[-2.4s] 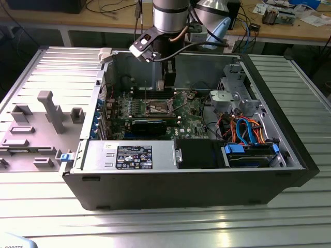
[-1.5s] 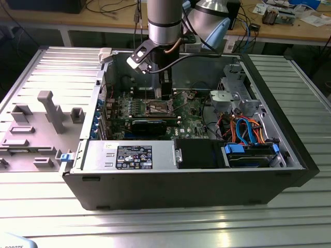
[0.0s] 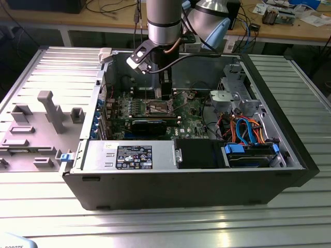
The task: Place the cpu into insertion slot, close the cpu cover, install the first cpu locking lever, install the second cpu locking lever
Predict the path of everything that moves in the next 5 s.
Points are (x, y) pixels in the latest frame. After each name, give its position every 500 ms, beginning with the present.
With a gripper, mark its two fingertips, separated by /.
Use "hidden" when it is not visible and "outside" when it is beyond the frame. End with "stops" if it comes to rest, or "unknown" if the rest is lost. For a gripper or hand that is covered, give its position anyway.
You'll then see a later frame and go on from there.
square silver CPU chip: (163, 96) (163, 96) (163, 96) (163, 96) (163, 96) (163, 96) (163, 97) (162, 98) (161, 100) (160, 102) (159, 104)
gripper: (165, 99)/(164, 90) (165, 99)/(164, 90) (165, 99)/(164, 90) (165, 99)/(164, 90) (165, 99)/(164, 90) (165, 99)/(164, 90) (165, 99)/(164, 90) (165, 100)/(164, 91) (163, 102)/(162, 92) (162, 107)/(161, 97) (161, 110)/(160, 100)

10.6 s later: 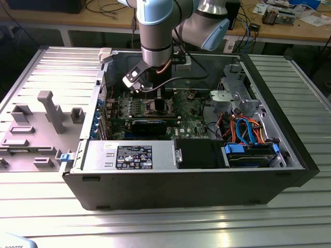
gripper: (160, 113)/(160, 102) (160, 113)/(160, 101) (160, 113)/(160, 102) (160, 112)/(160, 100) (160, 109)/(160, 98) (160, 106)/(160, 103) stops

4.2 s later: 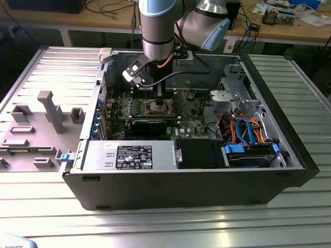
gripper: (159, 104)/(159, 104) (159, 104)/(159, 104) (159, 104)/(159, 104) (159, 104)/(159, 104) (159, 102)/(159, 102) (159, 100)/(159, 100) (159, 96)/(159, 96) stops

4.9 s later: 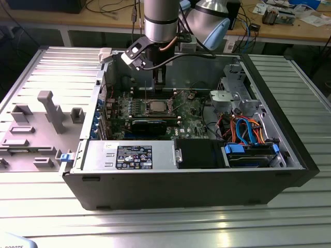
gripper: (158, 93)/(158, 93) (158, 93)/(158, 93) (158, 93)/(158, 93) (162, 93)/(162, 93) (162, 92)/(162, 92) (165, 92)/(165, 92) (165, 92)/(165, 92) (165, 92)/(165, 92) (167, 92)/(167, 92) (170, 92)/(170, 92) (174, 93)/(174, 92)

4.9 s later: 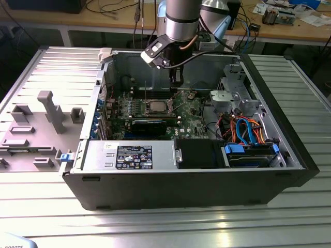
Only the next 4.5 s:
gripper: (174, 93)/(174, 92) (178, 93)/(178, 92) (182, 93)/(181, 93) (183, 93)/(183, 93) (183, 93)/(183, 93) (184, 93)/(184, 93) (184, 93)/(184, 93) (184, 93)/(184, 93) (189, 93)/(189, 93) (191, 96)/(191, 96)

